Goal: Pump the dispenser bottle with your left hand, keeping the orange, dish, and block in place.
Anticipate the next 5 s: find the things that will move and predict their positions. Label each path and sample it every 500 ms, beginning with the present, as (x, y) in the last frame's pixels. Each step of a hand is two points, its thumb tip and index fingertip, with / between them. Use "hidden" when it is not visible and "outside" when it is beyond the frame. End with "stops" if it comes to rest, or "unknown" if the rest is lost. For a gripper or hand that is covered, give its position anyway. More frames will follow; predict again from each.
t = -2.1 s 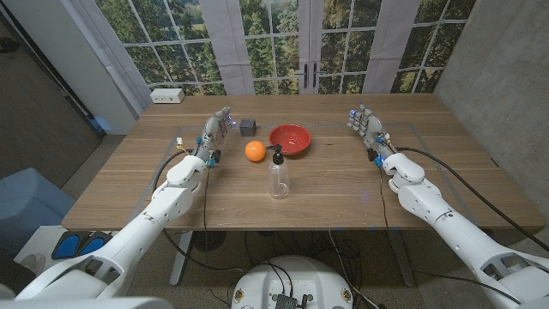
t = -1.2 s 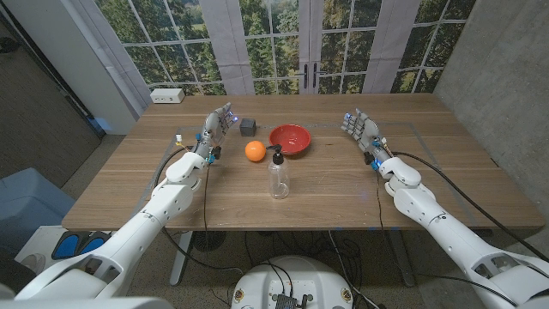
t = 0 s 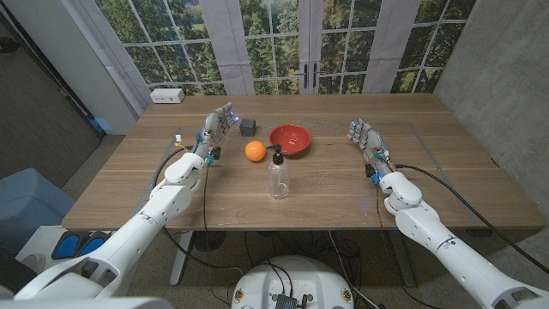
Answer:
right robot hand: (360, 119)/(353, 124) (363, 124)/(355, 129) (366, 129)/(359, 133) (369, 133)/(362, 136) (372, 136)/(365, 139) (374, 140)/(367, 142) (376, 143)/(369, 146) (378, 147)/(372, 150) (378, 151)/(372, 153) (372, 153)/(366, 154) (363, 152)/(358, 154)

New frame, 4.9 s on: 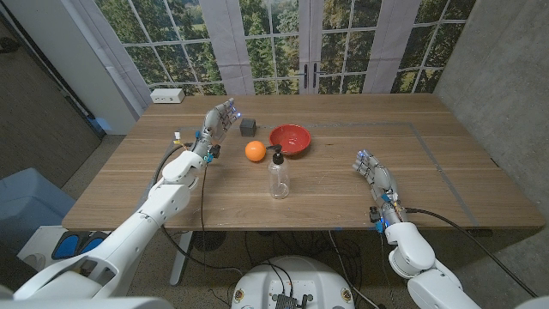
right robot hand: (365, 152)/(359, 154) (357, 152)/(353, 154) (350, 153)/(346, 154) (342, 154)/(339, 154) (332, 155)/(332, 153) (322, 157)/(324, 153) (313, 160)/(317, 153) (305, 162)/(310, 152) (298, 163)/(303, 152) (292, 167)/(298, 153) (286, 171)/(293, 153)

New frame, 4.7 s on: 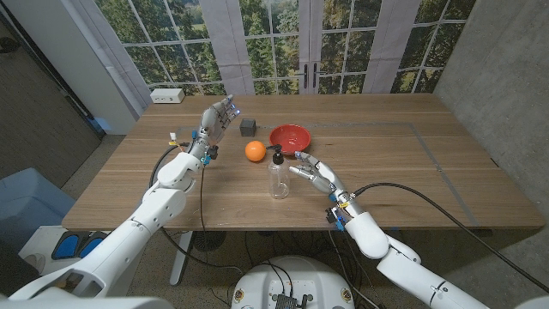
right robot hand: (290, 168)/(296, 154) (284, 172)/(290, 153) (277, 176)/(285, 153) (273, 177)/(283, 151) (269, 177)/(281, 150) (266, 176)/(280, 150) (264, 177)/(280, 152) (265, 178)/(280, 155) (265, 179)/(280, 159) (269, 177)/(284, 157) (273, 175)/(288, 156)

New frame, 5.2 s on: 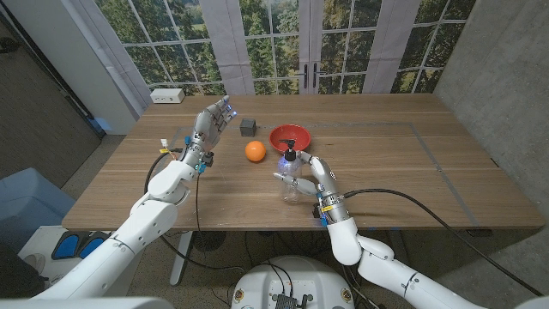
clear pump dispenser bottle: (290, 174) (298, 171) (305, 168) (313, 166) (320, 164) (326, 162) (329, 159) (330, 154) (329, 149) (329, 143) (328, 138)
right robot hand: (274, 174)/(290, 155) (283, 170)/(299, 152) (291, 167)/(307, 150) (299, 165)/(316, 148) (306, 163)/(323, 146) (311, 160)/(330, 143) (315, 157)/(332, 140) (317, 153)/(333, 136) (317, 147)/(333, 130) (317, 142)/(333, 126) (315, 137)/(331, 121)

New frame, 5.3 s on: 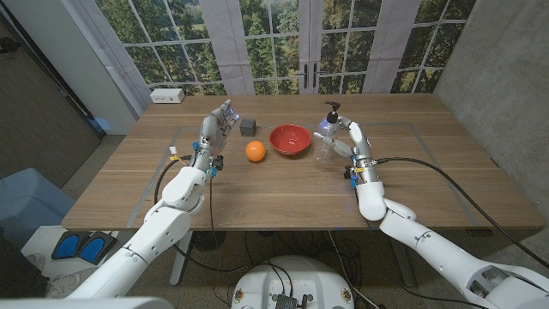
clear pump dispenser bottle: (327, 135) (326, 131) (325, 128) (323, 123) (322, 119) (320, 115) (317, 114) stops
left robot hand: (229, 100)/(237, 115) (228, 100)/(236, 115) (227, 100)/(235, 115) (226, 100)/(235, 115) (226, 100)/(235, 114) (226, 99)/(235, 113) (227, 99)/(236, 113) (227, 98)/(236, 113) (226, 97)/(234, 112) (224, 95)/(231, 110) (222, 92)/(228, 107)
right robot hand: (314, 134)/(330, 118) (313, 129)/(329, 115) (312, 125)/(328, 111) (311, 119)/(326, 106) (310, 115)/(324, 102) (309, 112)/(323, 99) (306, 113)/(319, 98) (303, 114)/(316, 97) (301, 116)/(314, 98) stops

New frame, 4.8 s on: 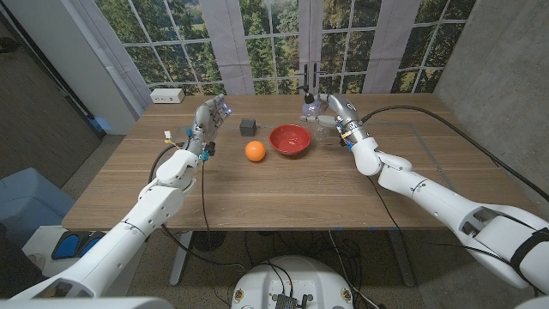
left robot hand: (222, 94)/(229, 109) (222, 88)/(227, 103) (228, 79)/(232, 93) (234, 70)/(235, 85) (239, 63)/(237, 79) (246, 58)/(241, 74) (257, 55)/(252, 70) (269, 54)/(264, 68) (282, 55)/(274, 69) (292, 58)/(283, 70) (298, 61)/(291, 73)
right robot hand: (299, 118)/(311, 100) (298, 119)/(310, 100) (297, 121)/(308, 102) (296, 123)/(306, 103) (294, 125)/(304, 105) stops

